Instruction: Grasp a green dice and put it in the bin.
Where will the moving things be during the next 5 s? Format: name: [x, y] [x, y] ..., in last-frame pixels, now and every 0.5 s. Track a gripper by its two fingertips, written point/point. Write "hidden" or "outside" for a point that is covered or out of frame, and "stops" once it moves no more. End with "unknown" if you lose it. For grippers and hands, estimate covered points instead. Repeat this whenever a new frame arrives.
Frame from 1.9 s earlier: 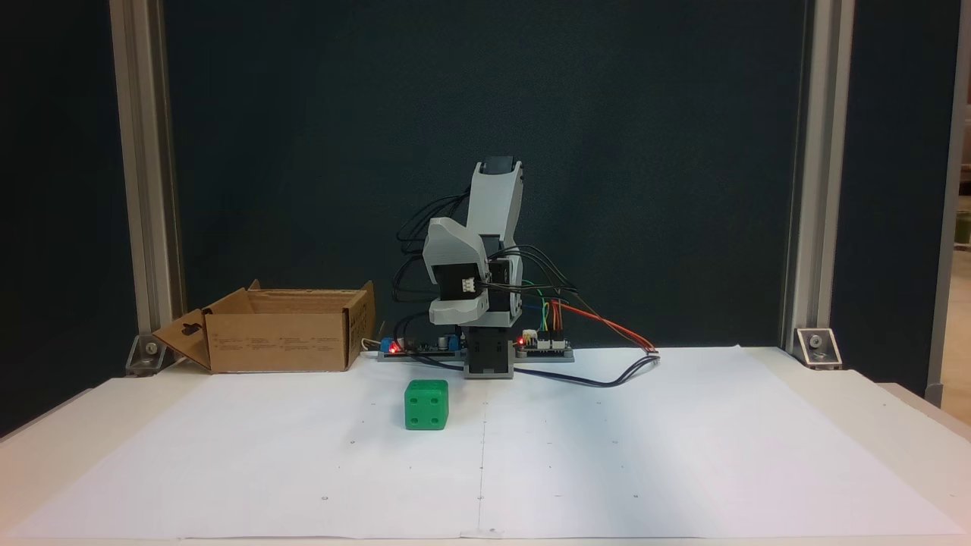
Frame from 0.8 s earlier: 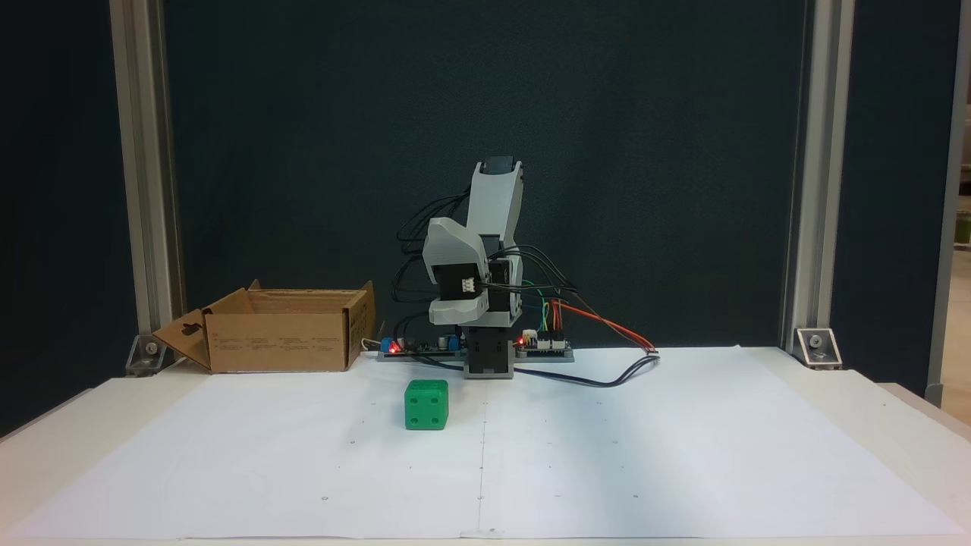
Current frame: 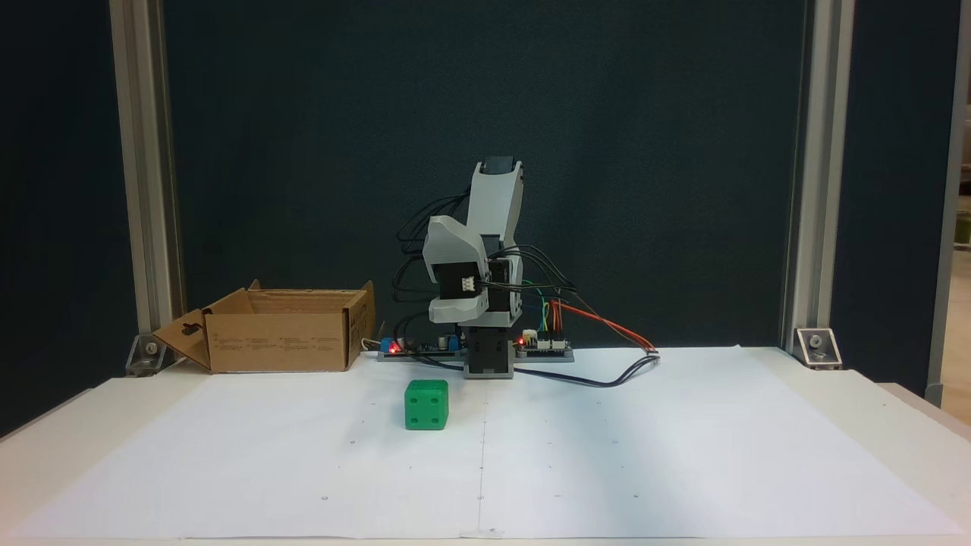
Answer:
grey robot gripper: [437, 220]/[435, 308] [437, 220]/[435, 308] [437, 220]/[435, 308] [438, 221]/[437, 309] [424, 251]/[433, 325] [437, 207]/[454, 288] [444, 271]/[461, 284] [430, 293]/[444, 291] [421, 317]/[435, 313] [420, 346]/[434, 338] [419, 367]/[433, 356]

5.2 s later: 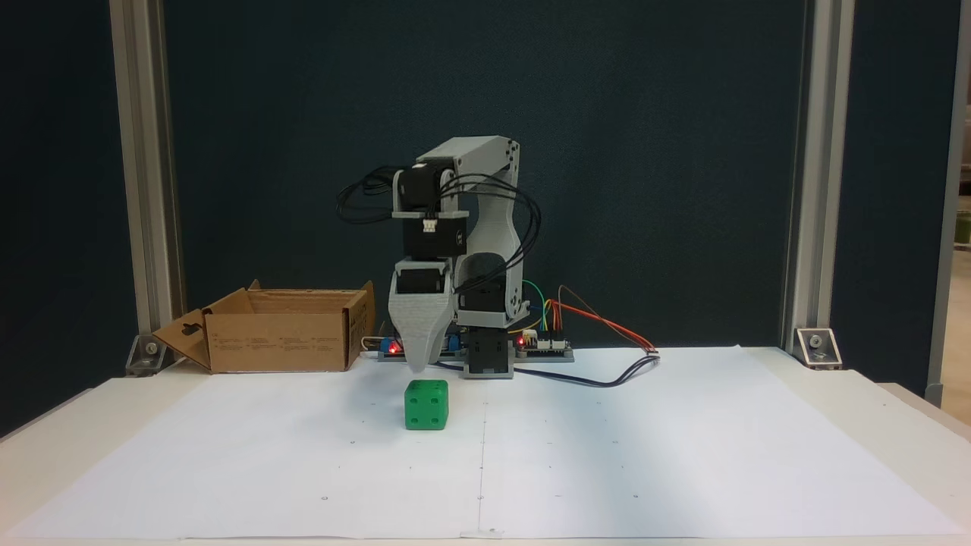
green dice: [426, 405] [426, 405] [427, 404] [427, 403] [428, 402] [408, 348] [374, 259] [299, 258] hidden hidden hidden
grey robot gripper: [417, 372]/[431, 361] [416, 392]/[429, 379] [416, 405]/[430, 391] [417, 415]/[430, 400] [417, 425]/[431, 409] [391, 371]/[414, 359] [347, 274]/[385, 270] [274, 269]/[319, 271] [237, 238]/[289, 260] [210, 195]/[270, 241] [316, 194]/[355, 259]

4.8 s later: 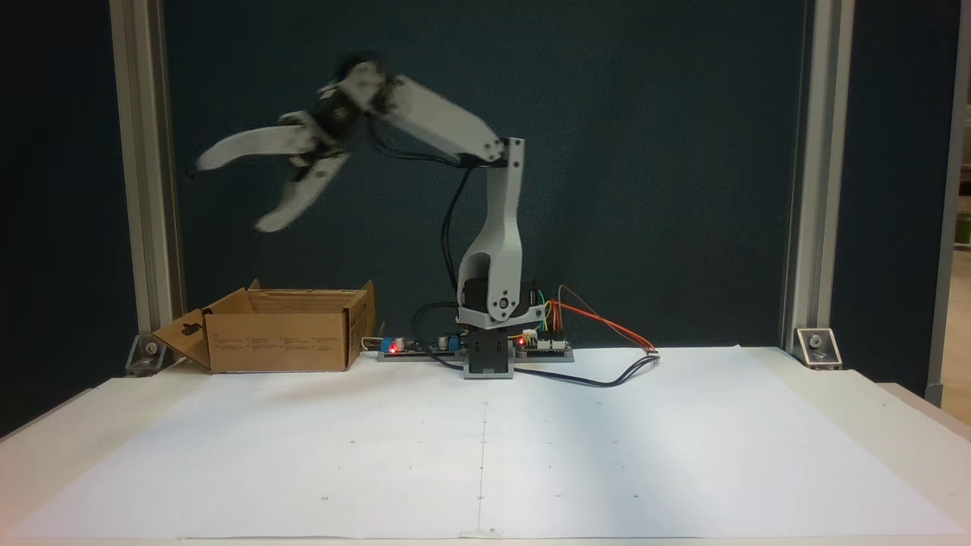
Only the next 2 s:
grey robot gripper: [194, 168]/[259, 229] [498, 232]/[498, 305] [443, 203]/[457, 290] [454, 229]/[455, 314] [457, 190]/[448, 284]

